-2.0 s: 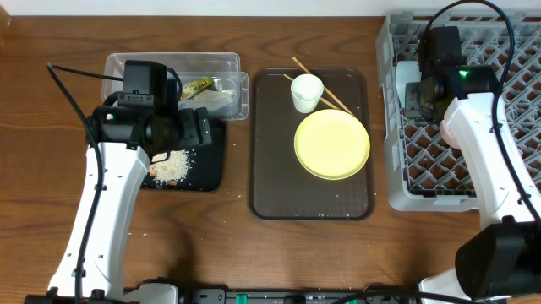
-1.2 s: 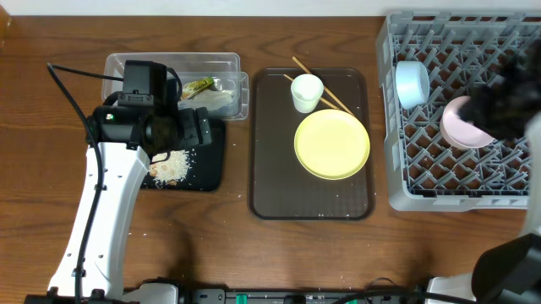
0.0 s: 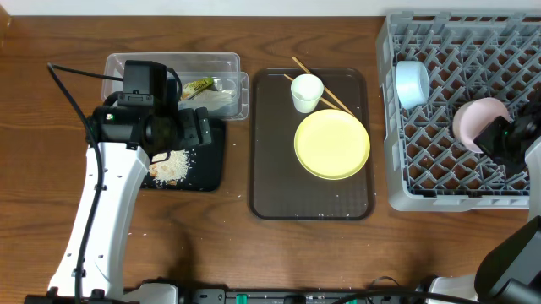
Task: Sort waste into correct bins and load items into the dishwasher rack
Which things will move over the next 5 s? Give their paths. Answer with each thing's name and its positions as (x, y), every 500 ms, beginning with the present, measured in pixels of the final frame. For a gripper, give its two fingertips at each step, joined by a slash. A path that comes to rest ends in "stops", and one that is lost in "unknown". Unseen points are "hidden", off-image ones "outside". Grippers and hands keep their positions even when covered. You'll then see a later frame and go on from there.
pink bowl: (481, 124) (478, 122) (476, 121) (476, 121) (475, 120) (482, 108) (469, 91) hidden (450, 100) (452, 102) (452, 112)
robot's right gripper: (488, 148)/(488, 148) (488, 134)/(504, 149) (482, 134)/(504, 153) (487, 132)/(500, 143) (488, 134)/(498, 142) (496, 136)/(496, 136) (502, 97)/(502, 97) (474, 97)/(474, 97) (465, 96)/(465, 96) (460, 92)/(460, 92) (460, 105)/(460, 105)

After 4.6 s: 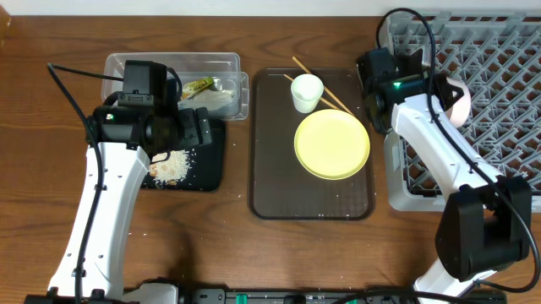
pink bowl: (452, 103) (452, 114) (443, 119) (434, 124) (427, 130) hidden (424, 133) stops
yellow plate: (332, 144) (332, 144) (332, 144) (332, 144) (332, 144) (332, 144) (332, 144) (332, 144) (332, 147) (332, 159) (330, 160)
robot's right gripper: (460, 94)/(460, 94) (460, 105)/(460, 105) (458, 106)/(458, 106) (432, 111)/(437, 107) (405, 117)/(430, 97) (317, 100)/(353, 78) (307, 106)/(331, 100) (338, 147)/(359, 147) (344, 167)/(357, 169) (344, 172)/(358, 174) (313, 174)/(328, 168)

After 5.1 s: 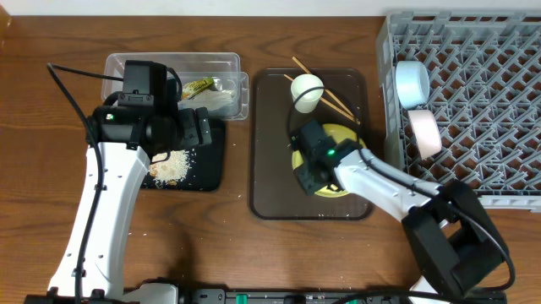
yellow plate: (330, 160) (324, 166) (324, 166) (324, 166) (314, 171) (316, 106) (432, 41) (480, 43) (473, 54) (466, 65) (460, 73)
robot's left gripper: (168, 135)/(209, 128) (168, 135)/(209, 128) (168, 135)/(209, 128) (168, 135)/(209, 128) (168, 135)/(209, 128) (168, 135)/(209, 128) (168, 135)/(209, 128) (168, 135)/(209, 128) (168, 135)/(209, 128) (168, 135)/(209, 128) (176, 126)/(211, 118)
robot's right gripper: (306, 180)/(320, 172) (313, 167)/(331, 160) (352, 176)/(369, 176) (354, 186)/(365, 187) (351, 175)/(351, 175) (363, 97)/(363, 97) (505, 36)/(505, 36) (527, 49)/(527, 49) (494, 63)/(500, 63) (457, 66)/(499, 65) (426, 62)/(479, 59)

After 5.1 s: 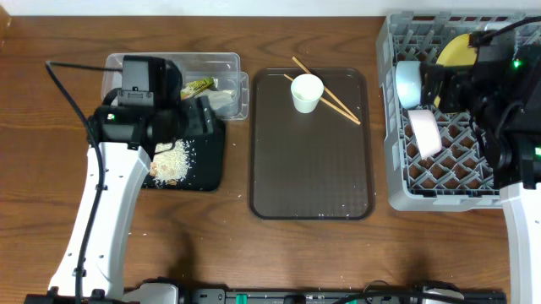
white cup: (307, 93) (307, 93) (307, 93) (307, 94) (301, 110) (284, 103) (288, 100) (299, 99) (303, 98) (339, 96) (406, 128)
robot's left gripper: (180, 118)/(214, 113) (243, 83)/(276, 85) (275, 81)/(306, 86) (290, 91)/(306, 94) (288, 108)/(289, 108) (265, 103)/(265, 103) (276, 98)/(277, 98) (289, 103)/(289, 103) (289, 103)/(291, 102) (271, 104)/(279, 104) (261, 113)/(277, 119)
robot's right gripper: (421, 67)/(472, 64) (406, 92)/(452, 89) (403, 101)/(448, 99) (403, 106)/(447, 104) (399, 104)/(437, 104) (328, 103)/(348, 90) (312, 110)/(315, 88) (304, 113)/(303, 93) (304, 111)/(303, 95) (341, 99)/(354, 97) (406, 148)/(431, 152)

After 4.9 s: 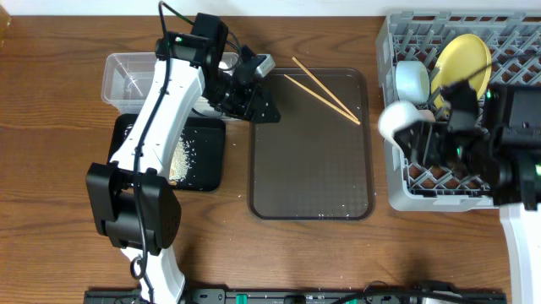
white cup: (402, 124) (426, 156) (438, 174) (433, 173) (421, 178) (421, 178) (420, 177) hidden hidden hidden hidden
wooden chopstick: (325, 89) (325, 89) (325, 89) (325, 89) (325, 89) (325, 89) (325, 89) (325, 89) (324, 95) (323, 102) (324, 103)
wooden chopstick: (322, 99) (322, 99) (322, 99) (322, 99) (322, 99) (322, 99) (322, 99) (322, 99) (321, 102) (320, 106) (321, 111)
robot's left gripper: (263, 113)/(278, 118) (259, 115)/(276, 121) (265, 116)/(282, 124) (265, 116)/(283, 124) (265, 116)/(283, 124) (259, 114)/(278, 121) (215, 104)/(243, 104) (205, 104)/(244, 103) stops
robot's right gripper: (399, 136)/(423, 139) (431, 175)/(458, 183) (428, 170)/(454, 178) (424, 171)/(451, 179) (419, 167)/(454, 179) (408, 116)/(445, 121) (333, 68)/(361, 62) (324, 96)/(344, 89) (324, 99)/(341, 94) (329, 115)/(338, 111) (333, 132)/(333, 132)

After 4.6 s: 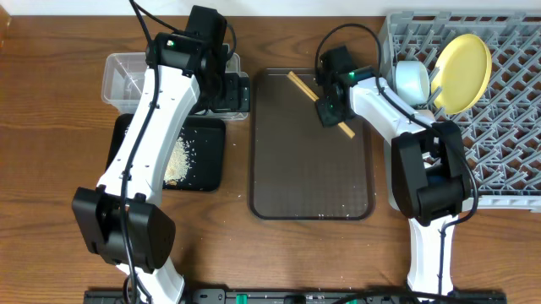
wooden chopstick: (323, 103) (324, 103) (326, 102) (341, 95) (455, 121) (492, 155) (495, 167) (497, 169) hidden (495, 170) (495, 170)
wooden chopstick: (320, 106) (321, 113) (323, 119) (329, 122) stops
robot's right gripper: (331, 119)/(337, 117) (332, 133)/(332, 133) (328, 126)/(330, 126) (349, 108)/(349, 108) (464, 138)/(464, 138) (485, 169)/(485, 169) (479, 160)/(495, 177) (455, 141)/(473, 155) (359, 121)/(381, 121) (328, 138)/(346, 135) (333, 154)/(344, 151)

